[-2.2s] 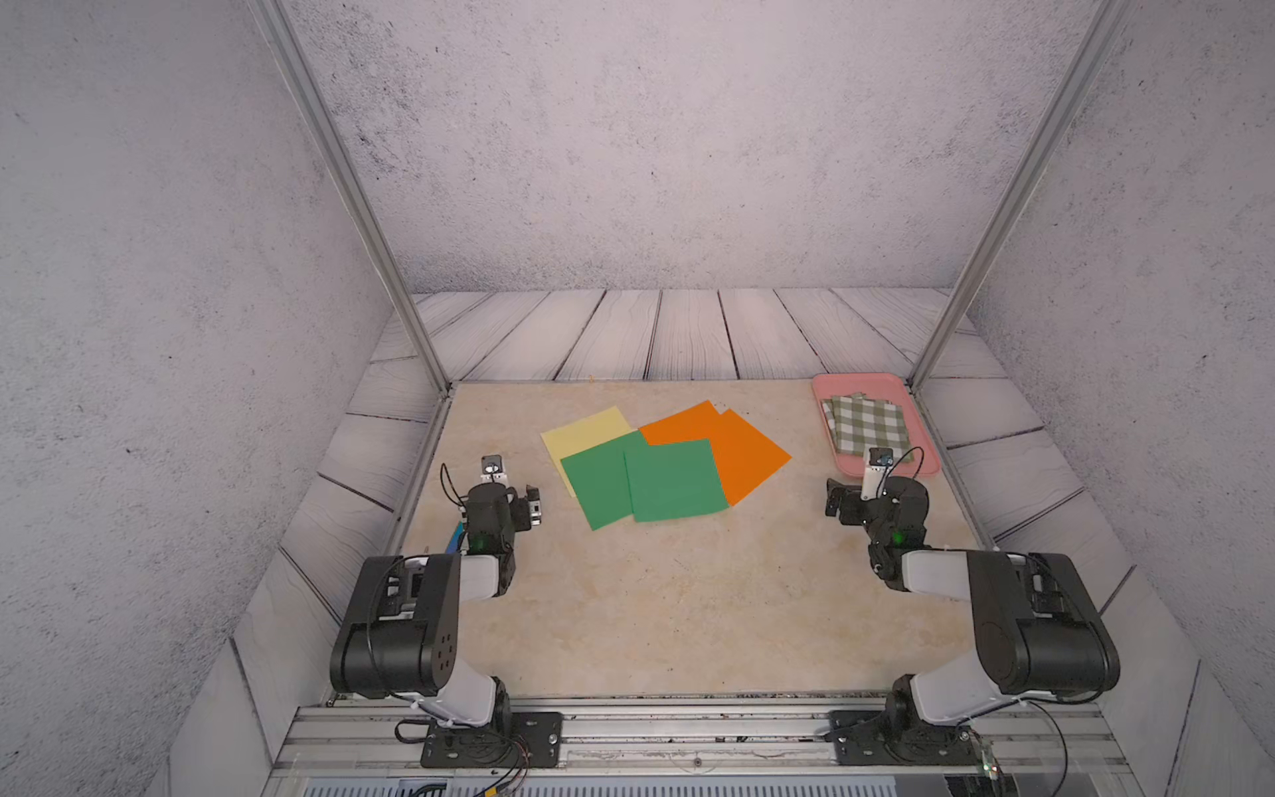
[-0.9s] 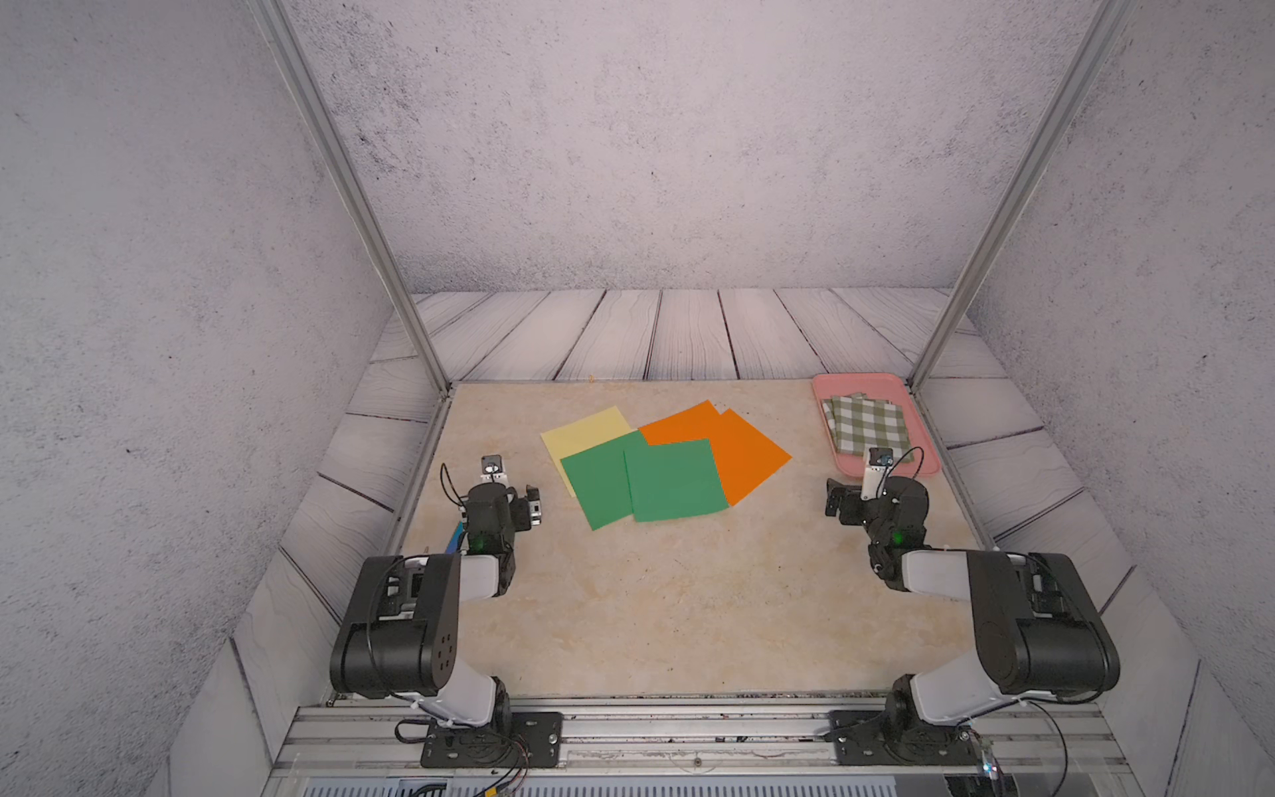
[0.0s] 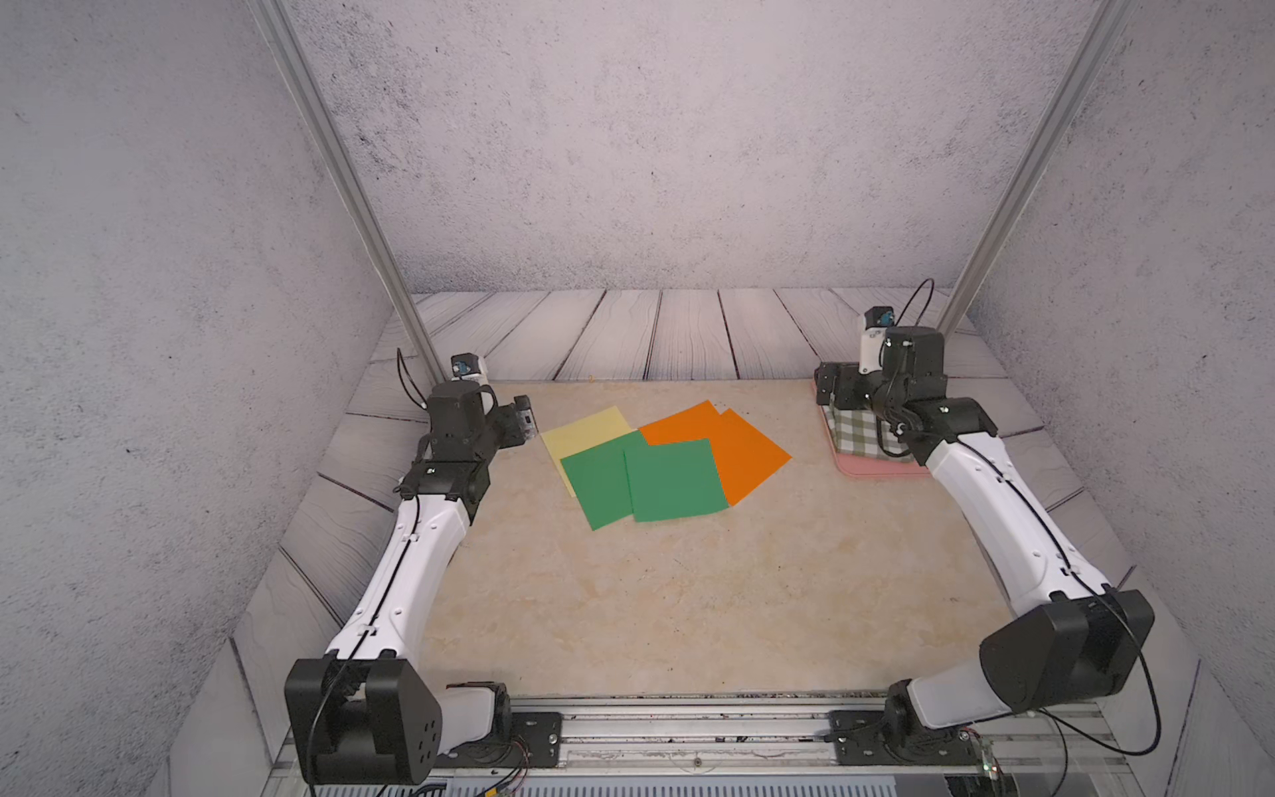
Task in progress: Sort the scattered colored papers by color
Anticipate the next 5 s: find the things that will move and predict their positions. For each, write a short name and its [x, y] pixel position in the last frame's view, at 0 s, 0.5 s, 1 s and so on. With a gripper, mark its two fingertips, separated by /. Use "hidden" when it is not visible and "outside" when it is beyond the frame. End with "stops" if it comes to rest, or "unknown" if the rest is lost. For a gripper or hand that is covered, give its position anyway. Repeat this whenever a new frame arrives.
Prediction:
green paper sheet: [673, 480] [673, 480] [673, 480] [673, 480] [673, 480] [673, 480] [674, 478] [675, 476] [674, 472] [669, 463] [664, 454]
robot's left gripper: [481, 412]/[528, 403] [547, 447]/[585, 432] [581, 473]/[614, 454] [596, 473]/[627, 454] [605, 489]/[635, 469] [621, 486]/[650, 468] [635, 483]/[664, 466] [647, 479]/[663, 469] [655, 475]/[656, 475] [656, 471]/[657, 471] [649, 450]/[649, 449]
robot's right gripper: [818, 373]/[873, 373] [717, 443]/[748, 442] [703, 477]/[725, 480] [698, 493]/[720, 497] [696, 497]/[718, 503] [696, 497]/[718, 504] [696, 497]/[717, 504] [694, 497]/[716, 505] [692, 497]/[716, 505] [699, 473]/[726, 482] [714, 462]/[735, 481]

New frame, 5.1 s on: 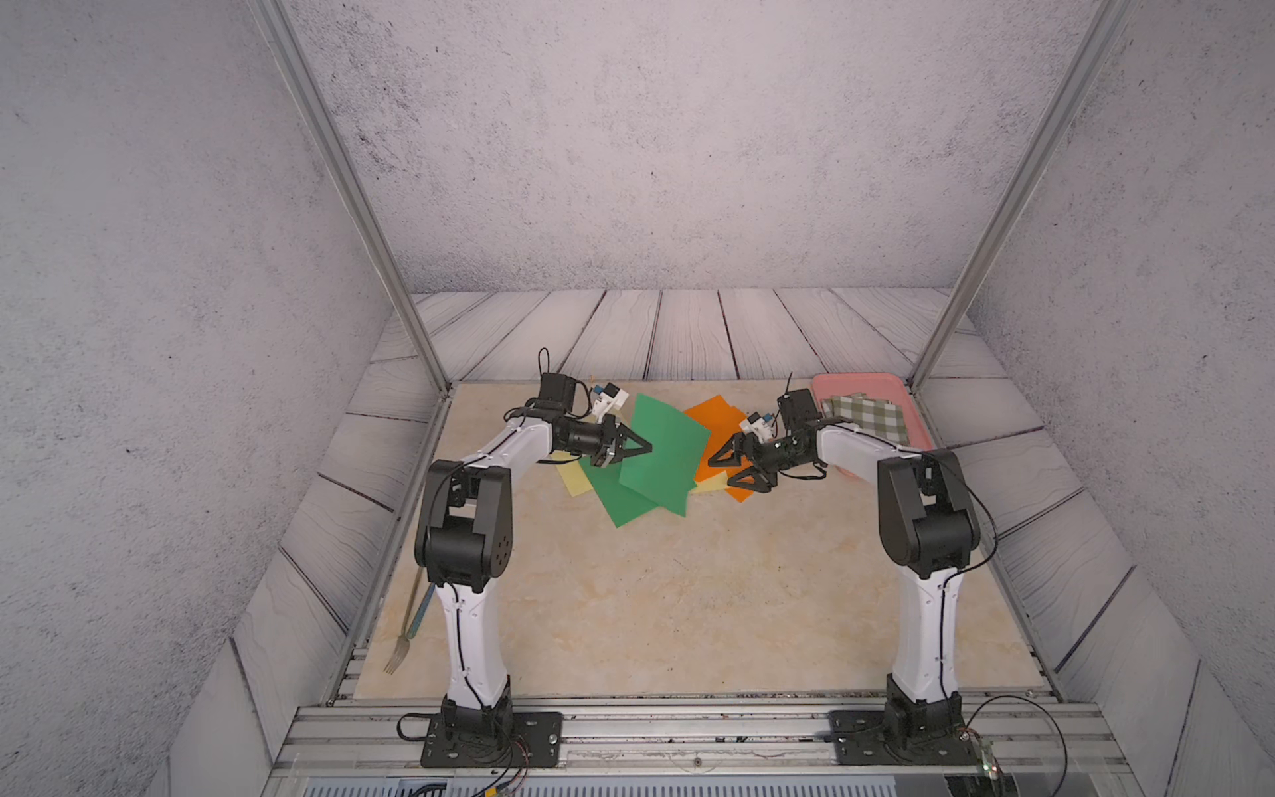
green paper sheet: [663, 452] [671, 432] [675, 416] [671, 411] [670, 419] [667, 430] [657, 446] [601, 491] [568, 530] [553, 560] [545, 579]
robot's left gripper: [651, 448]/[651, 448] [656, 420]/[657, 420] [654, 409]/[654, 409] [642, 405]/[643, 405] [644, 409]/[644, 409] [643, 424]/[645, 419] [575, 419]/[583, 411] [516, 430]/[534, 422] [503, 457]/[532, 444] [505, 480]/[533, 465] [507, 490]/[535, 475]
robot's right gripper: [710, 461]/[728, 481] [705, 416]/[714, 434] [707, 404]/[708, 417] [706, 402]/[706, 415] [703, 405]/[702, 410] [697, 423]/[697, 423] [686, 433]/[686, 433] [616, 481]/[616, 482] [584, 517]/[585, 517] [587, 554]/[587, 554] [572, 569]/[584, 584]

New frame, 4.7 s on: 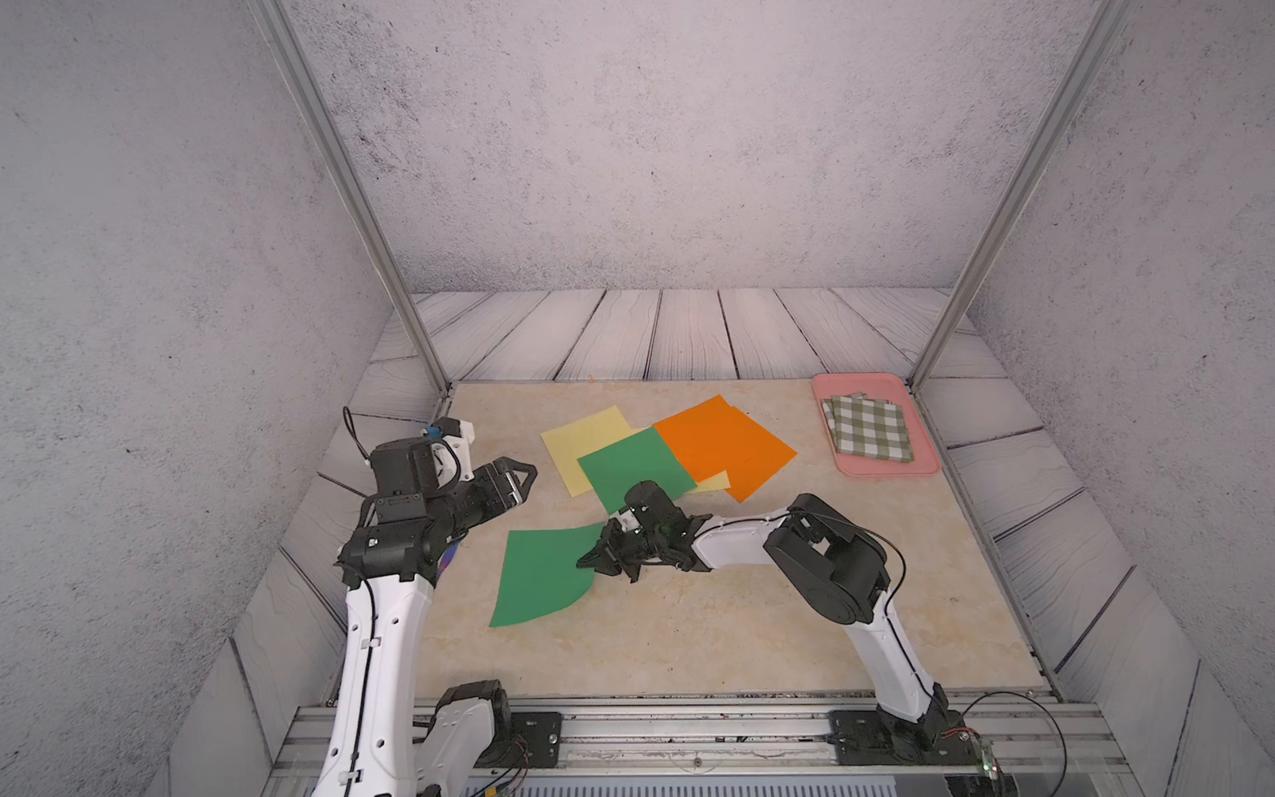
orange paper sheet: [737, 452] [737, 452] [737, 452] [737, 452] [737, 452] [737, 452] [742, 463] [746, 474] stops
robot's left gripper: [506, 485]/[534, 470] [507, 492]/[535, 477] [512, 495]/[539, 480] [523, 493]/[546, 476] [551, 458]/[571, 443] [597, 437]/[606, 430] [604, 456]/[611, 450] [604, 467]/[611, 462] stops
robot's right gripper: [578, 564]/[578, 564] [570, 569]/[584, 588] [594, 584]/[619, 604] [647, 526]/[675, 542] [666, 436]/[690, 451] [691, 435]/[711, 451] [682, 439]/[700, 455] [688, 476]/[707, 492] [681, 484]/[701, 500] [667, 484]/[684, 503] [666, 485]/[682, 506]

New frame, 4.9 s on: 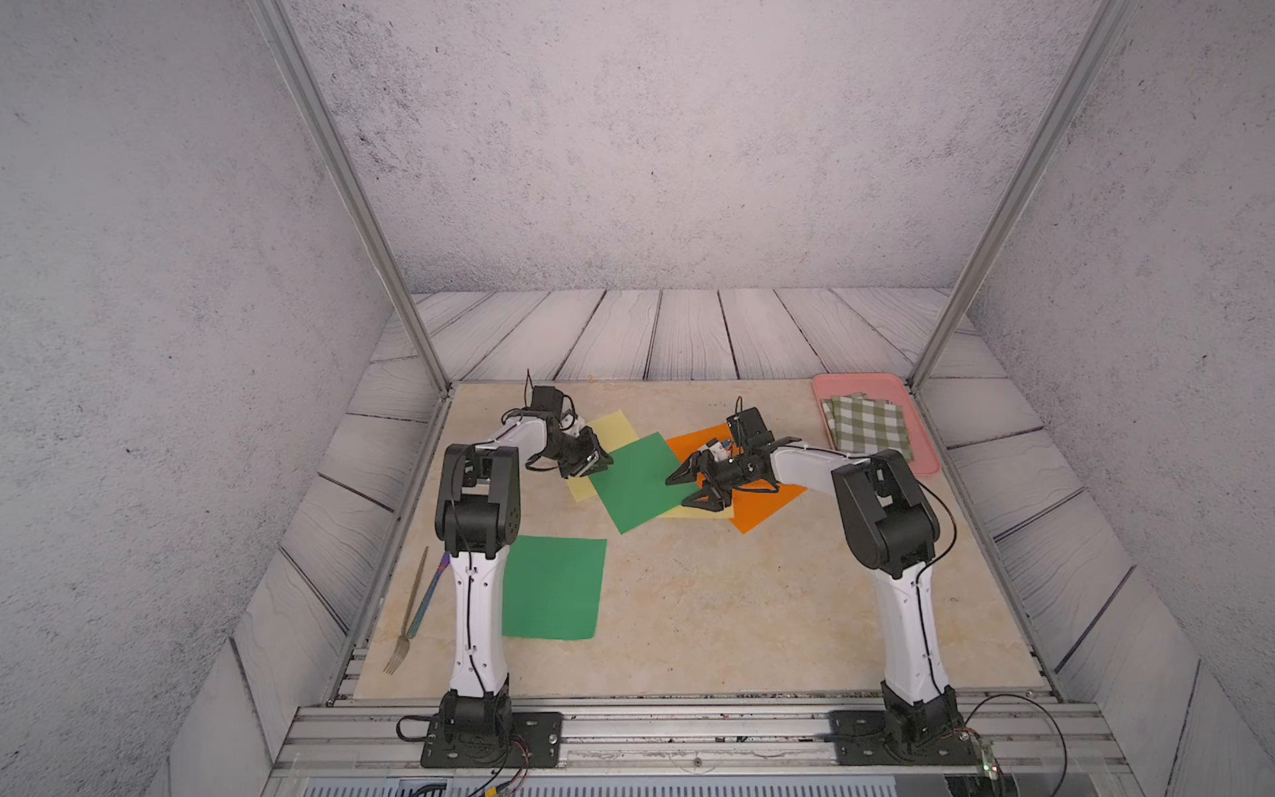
green paper sheet: [641, 482] [641, 479] [641, 475] [642, 472] [643, 474] [643, 474] [645, 474] [644, 471] [639, 470] [639, 473] [609, 501]
robot's left gripper: [607, 468]/[613, 463] [607, 468]/[613, 463] [608, 470]/[614, 464] [608, 470]/[614, 465] [608, 469]/[614, 464] [610, 469]/[615, 464] [611, 469]/[616, 464] [611, 468]/[616, 463] [599, 444]/[609, 436] [559, 398]/[574, 389] [526, 413]/[544, 403]
robot's right gripper: [666, 482]/[681, 503] [666, 487]/[681, 508] [661, 467]/[674, 489] [648, 434]/[659, 456] [649, 478]/[665, 497] [654, 484]/[668, 500] [658, 478]/[668, 491] [662, 478]/[663, 479] [656, 463]/[656, 463] [654, 469]/[655, 469] [613, 498]/[613, 498]

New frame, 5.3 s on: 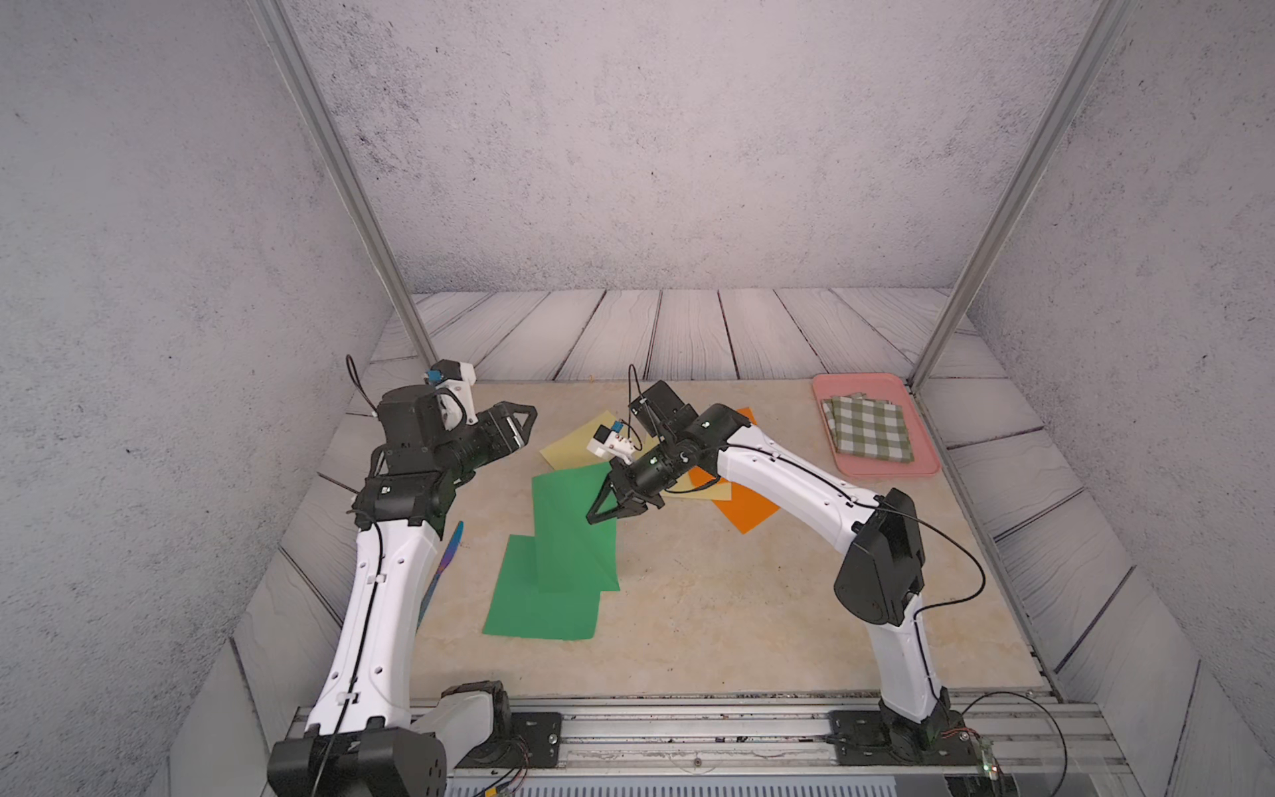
green paper sheet: [576, 528] [522, 530] [526, 564] [542, 583] [544, 586] [542, 585] [542, 586] [549, 590] [556, 587] stops
robot's left gripper: [510, 421]/[534, 411] [501, 443]/[531, 429] [498, 451]/[529, 437] [499, 456]/[531, 442] [503, 464]/[534, 449] [504, 466]/[535, 451] [505, 469]/[536, 454] [507, 471]/[537, 456] [513, 511]/[542, 493] stops
robot's right gripper: [589, 519]/[590, 519] [538, 520]/[539, 520] [554, 557]/[554, 558] [573, 575]/[573, 575] [572, 577]/[573, 577] [569, 576]/[570, 576] [566, 577]/[581, 586] [571, 578]/[590, 588] [570, 570]/[596, 580] [589, 574]/[621, 581] [613, 542]/[648, 545]

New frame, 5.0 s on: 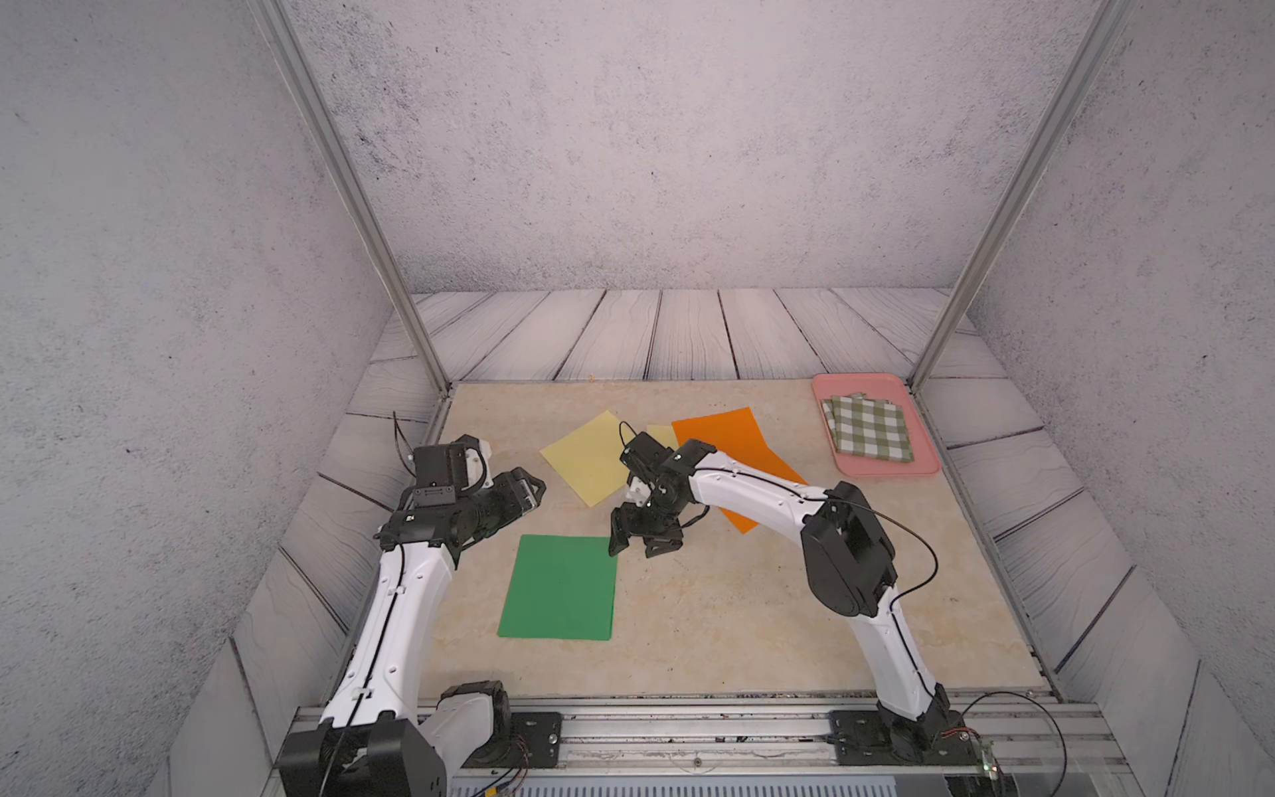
robot's left gripper: [515, 504]/[543, 486] [538, 453]/[559, 434] [610, 417]/[629, 403] [656, 444]/[674, 430] [655, 448]/[673, 433] [664, 462]/[682, 447] [664, 463]/[682, 448] [667, 463]/[685, 447] [685, 474]/[704, 458] [691, 487]/[711, 471] [705, 485]/[724, 469]
robot's right gripper: [611, 550]/[646, 553] [685, 406]/[711, 414] [699, 443]/[725, 452] [726, 447]/[752, 459] [719, 460]/[745, 472] [725, 451]/[751, 464] [739, 460]/[763, 476] [742, 470]/[766, 486] [739, 473]/[763, 490] stops

